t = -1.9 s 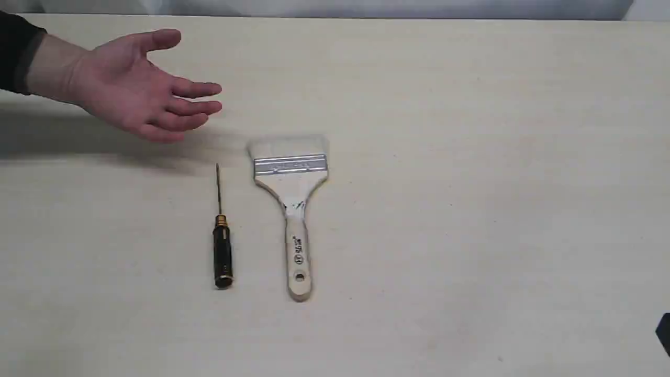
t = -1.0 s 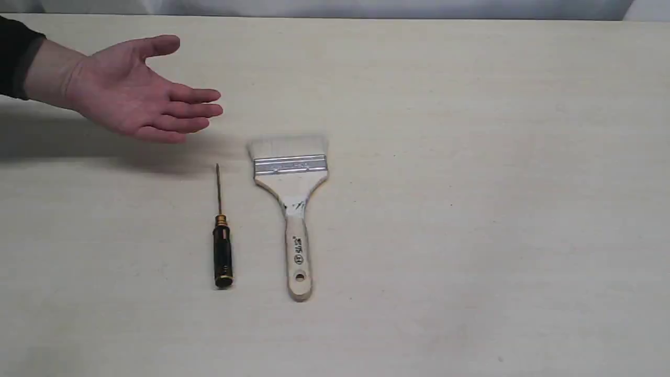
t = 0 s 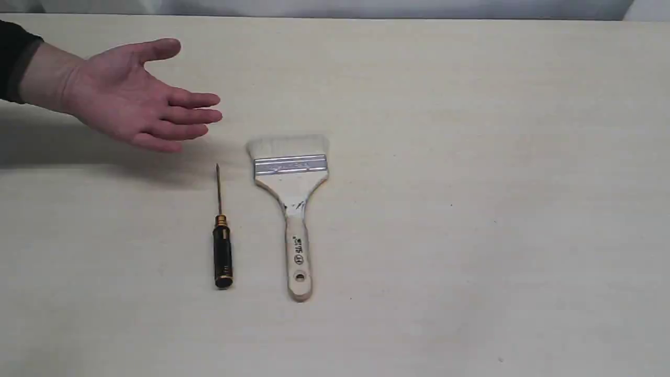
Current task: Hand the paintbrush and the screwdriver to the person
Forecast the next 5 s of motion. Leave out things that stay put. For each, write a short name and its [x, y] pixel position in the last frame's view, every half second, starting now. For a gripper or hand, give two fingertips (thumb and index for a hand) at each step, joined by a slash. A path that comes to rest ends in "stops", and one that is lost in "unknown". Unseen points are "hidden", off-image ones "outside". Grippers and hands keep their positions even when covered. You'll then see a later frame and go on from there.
wide wooden paintbrush: [293, 199] [293, 199] [293, 199] [293, 199] [293, 199] [287, 198] [279, 196] [210, 39] [109, 54] [55, 107] hidden
person's hand: [180, 46]/[220, 99] [178, 46]/[218, 99] [181, 40]/[222, 93] [188, 38]/[229, 88] [186, 43]/[227, 93] [187, 44]/[227, 94] [190, 38]/[231, 88] [196, 32]/[238, 79] [169, 55]/[214, 111] [60, 60]/[114, 139] outside
robot's right gripper: outside outside [616, 1]/outside [395, 96]/[441, 68] [270, 169]/[314, 149] [272, 226]/[312, 208] [276, 222]/[297, 208] [200, 8]/outside [143, 132]/[170, 117] [96, 49]/[161, 24] [132, 88]/[196, 63]

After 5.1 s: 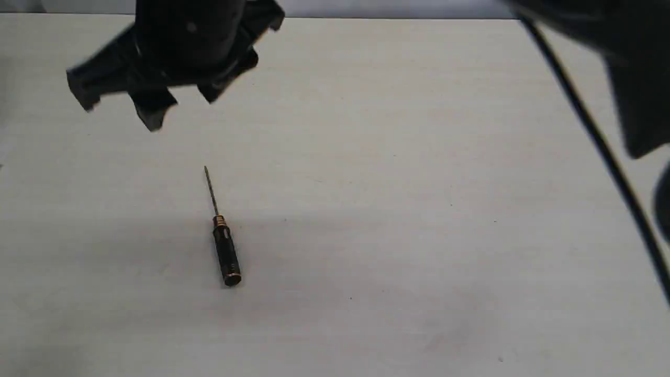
black and gold screwdriver: [222, 235] [222, 235] [185, 131] [132, 28] [127, 70] hidden hidden hidden hidden hidden hidden
person's hand: outside [89, 50]/[133, 108] [207, 25]/[250, 84] [203, 52]/[241, 120] [194, 81]/[226, 155] outside outside outside outside outside outside
robot's right gripper: [147, 129]/[206, 103] [203, 263]/[238, 242] [166, 134]/[184, 124] [101, 1]/outside [128, 141]/[152, 128] outside [180, 124]/[185, 118] [234, 305]/[238, 297] [455, 155]/[459, 147] outside outside

